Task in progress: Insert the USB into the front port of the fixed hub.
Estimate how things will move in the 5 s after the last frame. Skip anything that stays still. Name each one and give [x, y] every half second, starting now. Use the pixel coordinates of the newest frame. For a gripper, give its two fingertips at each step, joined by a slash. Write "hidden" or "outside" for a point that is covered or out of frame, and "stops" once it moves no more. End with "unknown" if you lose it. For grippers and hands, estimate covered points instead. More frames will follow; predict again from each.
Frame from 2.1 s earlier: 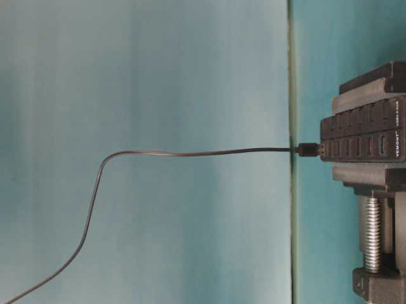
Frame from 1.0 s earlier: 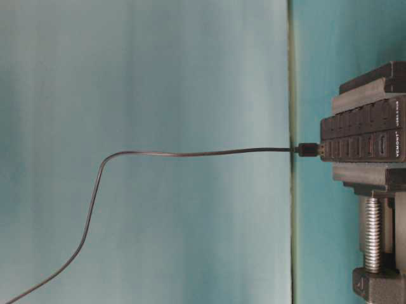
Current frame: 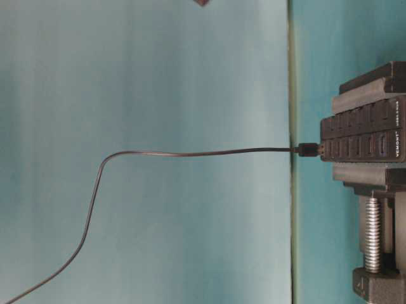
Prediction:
robot's right gripper: [208, 1]/[208, 1] [234, 38]/[234, 38] [265, 79]/[265, 79] [276, 114]/[276, 114] [280, 127]/[279, 127] [292, 138]/[277, 134] [299, 155]/[276, 147] [305, 162]/[282, 154] [303, 159]/[292, 155] [298, 158]/[295, 157] [297, 160]/[294, 159]

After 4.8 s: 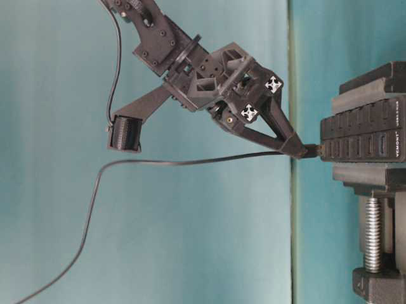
black USB plug with cable: [310, 151] [305, 153] [284, 150] [283, 152] [282, 154] [297, 153] [323, 150] [352, 144] [357, 143] [360, 143] [363, 143]
robot's right gripper: [297, 158]/[294, 157] [293, 161]/[291, 160] [266, 157]/[264, 156] [243, 164]/[241, 163] [254, 163]/[252, 162] [274, 156]/[273, 156] [302, 155]/[300, 155] [333, 152]/[330, 151] [335, 152]/[332, 151] [344, 153]/[341, 153] [347, 150]/[343, 150]

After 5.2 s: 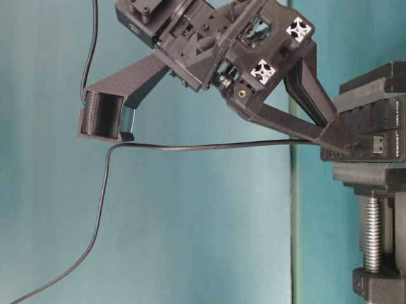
black USB plug with cable: [363, 144] [364, 145] [367, 147] [368, 146] stops
robot's right gripper: [347, 151]/[344, 151] [349, 154]/[345, 154] [362, 154]/[358, 153] [373, 146]/[368, 145] [379, 145]/[375, 145] [383, 146]/[378, 145] [374, 154]/[369, 153] [388, 165]/[359, 159] [394, 158]/[358, 153] [369, 157]/[339, 152] [300, 122]/[283, 123]

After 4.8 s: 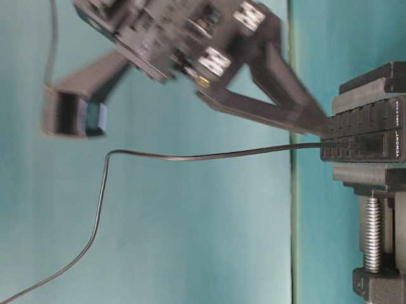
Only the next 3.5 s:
robot's right gripper: [328, 135]/[306, 134] [278, 89]/[265, 97] [244, 59]/[238, 74] [254, 44]/[247, 63] [280, 24]/[268, 48] [284, 22]/[271, 47] [284, 22]/[272, 47] [280, 26]/[268, 50]

